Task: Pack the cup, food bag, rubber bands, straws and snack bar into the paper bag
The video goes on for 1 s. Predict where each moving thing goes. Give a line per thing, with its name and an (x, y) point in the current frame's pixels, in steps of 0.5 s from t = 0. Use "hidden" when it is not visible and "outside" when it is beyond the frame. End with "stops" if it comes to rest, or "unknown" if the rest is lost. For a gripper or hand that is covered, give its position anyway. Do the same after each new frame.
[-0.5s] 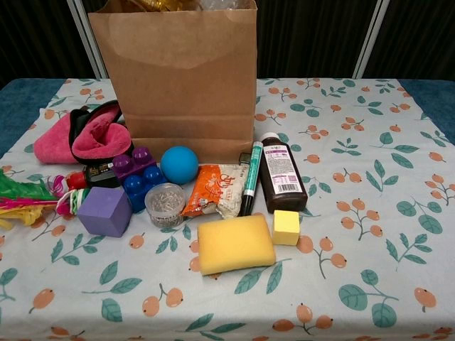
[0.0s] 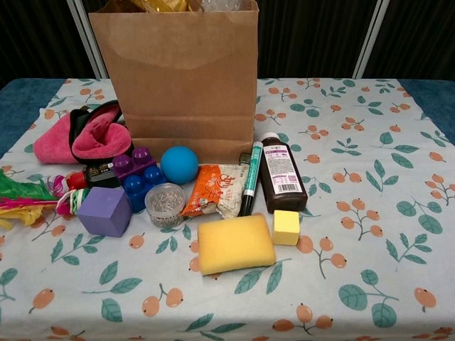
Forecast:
yellow plastic packet: (162, 9) (156, 35) hidden

